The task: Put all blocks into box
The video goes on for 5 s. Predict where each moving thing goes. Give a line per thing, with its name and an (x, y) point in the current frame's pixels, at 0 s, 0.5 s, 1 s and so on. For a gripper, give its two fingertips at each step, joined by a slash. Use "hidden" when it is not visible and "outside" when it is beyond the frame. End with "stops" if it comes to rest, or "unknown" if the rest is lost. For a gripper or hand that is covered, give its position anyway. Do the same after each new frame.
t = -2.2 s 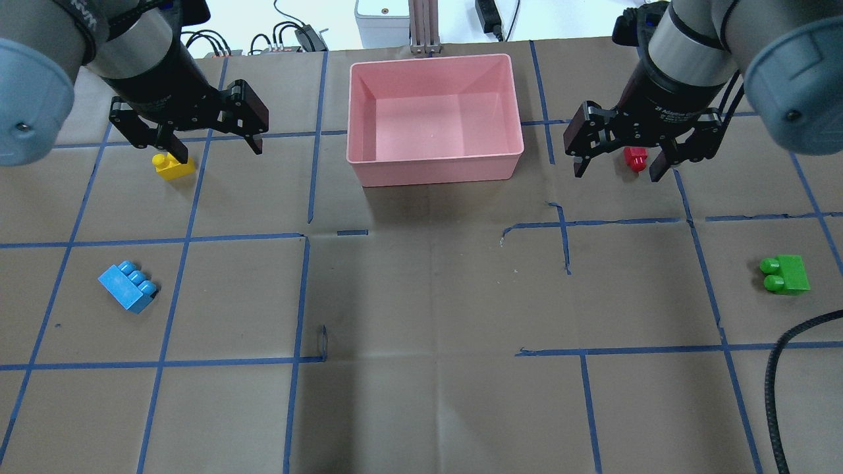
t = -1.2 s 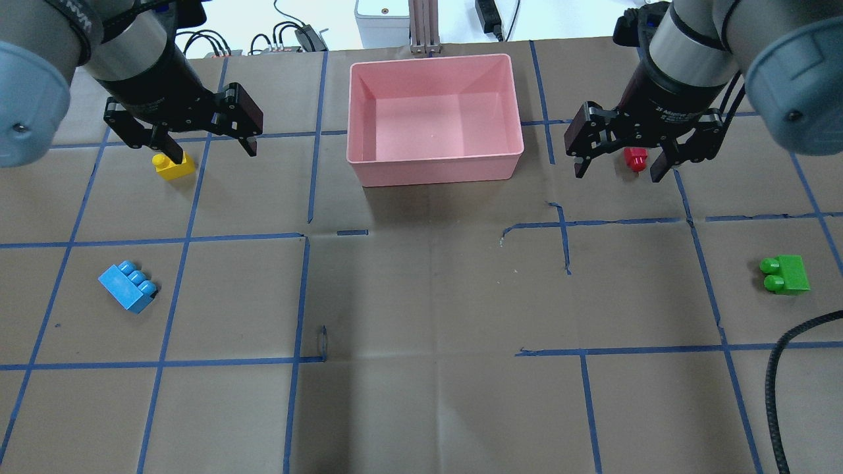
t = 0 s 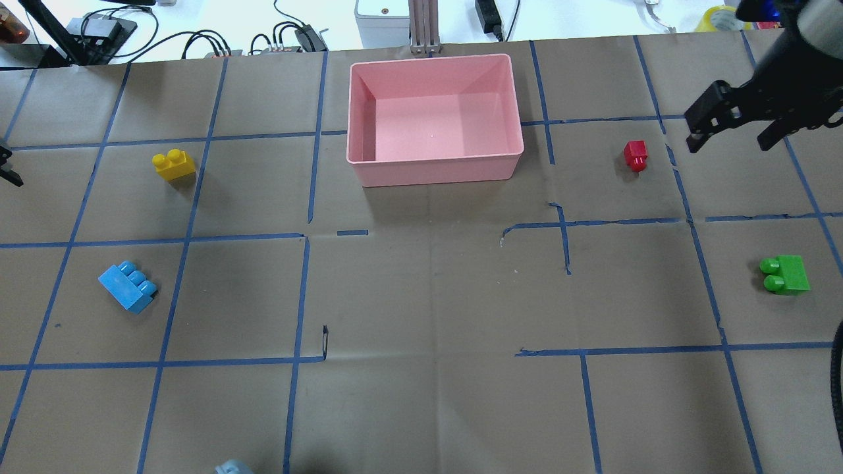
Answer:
blue block: (128, 286) (128, 286) (128, 286) (128, 286) (128, 286) (128, 286) (128, 286) (129, 285) (133, 282) (136, 274) (116, 250)
green block: (785, 274) (785, 274) (785, 274) (785, 274) (785, 274) (786, 274) (789, 276) (800, 272) (803, 230) (763, 129) (535, 78)
robot's left gripper: outside/(25, 181) outside/(31, 212) (30, 282)/(73, 236) (72, 294)/(108, 253) (94, 293)/(126, 255) (106, 295)/(137, 257) (115, 292)/(144, 254) (119, 292)/(146, 257) (130, 285)/(148, 260) (133, 277)/(150, 251) (114, 254)/(132, 227)
robot's right gripper: (691, 149)/(757, 147) (768, 174)/(828, 167) (784, 213)/outside (774, 249)/(827, 249) (761, 263)/(813, 263) (758, 268)/(808, 269) (760, 273)/(809, 273) (771, 283)/(804, 282) (803, 243)/(842, 242) (729, 136)/(768, 132) (516, 80)/(545, 82)

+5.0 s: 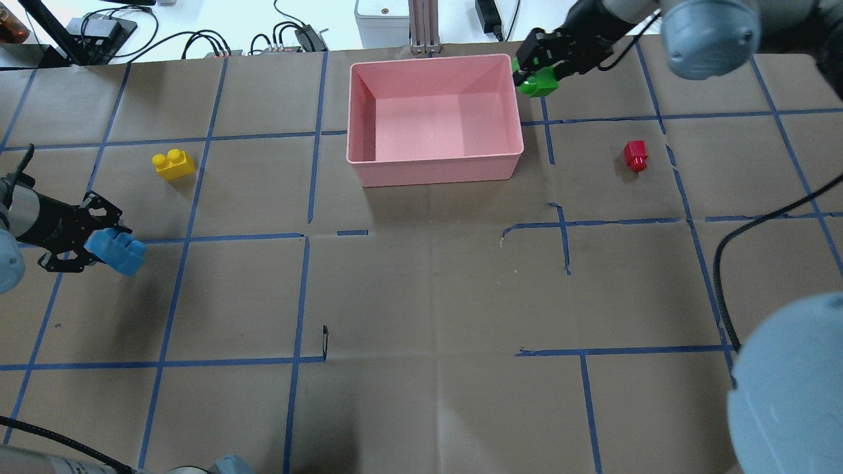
blue block: (116, 250) (89, 189) (121, 139) (195, 101) (278, 65) (365, 71) (376, 95) (388, 118) (395, 134) stops
green block: (535, 78) (458, 75) (429, 100) (423, 110) stops
red block: (636, 155) (636, 155) (636, 155) (636, 155) (636, 155) (636, 155) (637, 156) (637, 157) (620, 147) (569, 115) (518, 82)
robot's left gripper: (114, 254)/(132, 227) (81, 195)/(104, 167) (115, 140)/(144, 117) (185, 98)/(217, 82) (274, 63)/(309, 53) (354, 69)/(388, 64) (380, 92)/(410, 89) (382, 84)/(422, 81) (345, 51)/(397, 47) (211, 26)/(269, 22) (92, 43)/(147, 48)
robot's right gripper: (516, 80)/(545, 82) (429, 75)/(456, 76) (420, 72)/(459, 73) (488, 59)/(532, 58) (626, 77)/(677, 68) (627, 129)/(672, 120) (614, 153)/(654, 144) (617, 161)/(648, 154) (631, 155)/(647, 152) (647, 118)/(665, 116) (538, 74)/(557, 76)

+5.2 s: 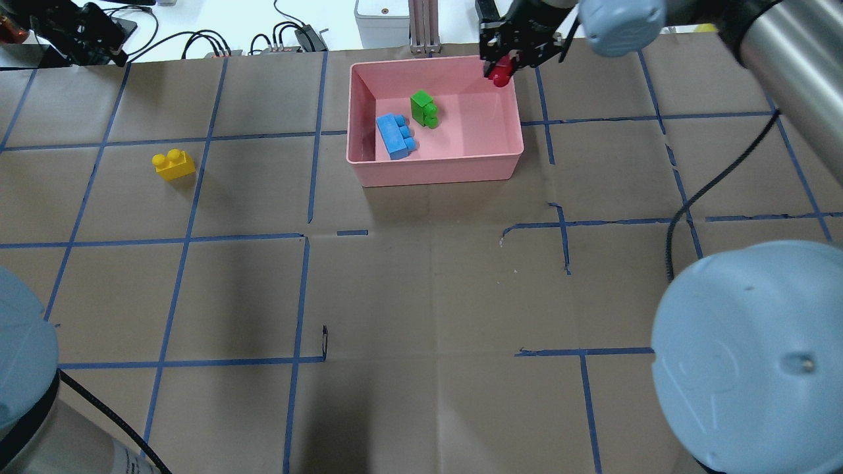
yellow block: (174, 165) (174, 165) (174, 165) (174, 165) (174, 165) (174, 165) (174, 166) (167, 158) (145, 124) (178, 72) (295, 58)
red block: (501, 71) (444, 82) (427, 118) (439, 140) (447, 154) stops
robot's left gripper: (74, 49)/(124, 60) (81, 56)/(105, 88) (128, 86)/(136, 119) (156, 115)/(159, 145) (172, 138)/(175, 168) (179, 156)/(183, 185) (161, 166)/(162, 180) (158, 164)/(160, 176) (132, 126)/(136, 138) (164, 82)/(173, 92) (286, 72)/(302, 75)
robot's right gripper: (487, 72)/(505, 75) (417, 84)/(434, 88) (405, 84)/(445, 93) (421, 70)/(466, 81) (511, 87)/(562, 92) (562, 121)/(628, 120) (541, 201)/(611, 199) (541, 213)/(611, 212) (546, 207)/(617, 206) stops

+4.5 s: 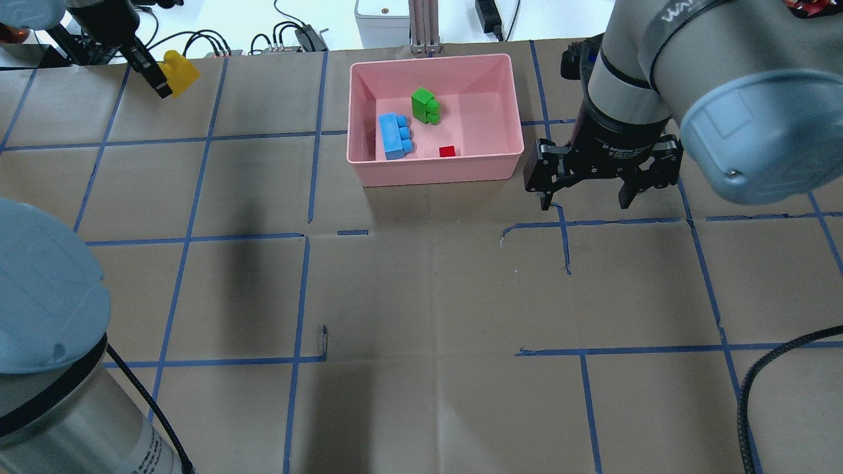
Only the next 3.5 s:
yellow block: (178, 72) (295, 58) (387, 83) (390, 98) stops
robot's left gripper: (164, 82)/(173, 92) (286, 72)/(302, 75) (382, 92)/(399, 91) (394, 81)/(417, 80) (337, 60)/(386, 60) (231, 70)/(286, 71) (194, 122)/(256, 124) (198, 136)/(263, 139)

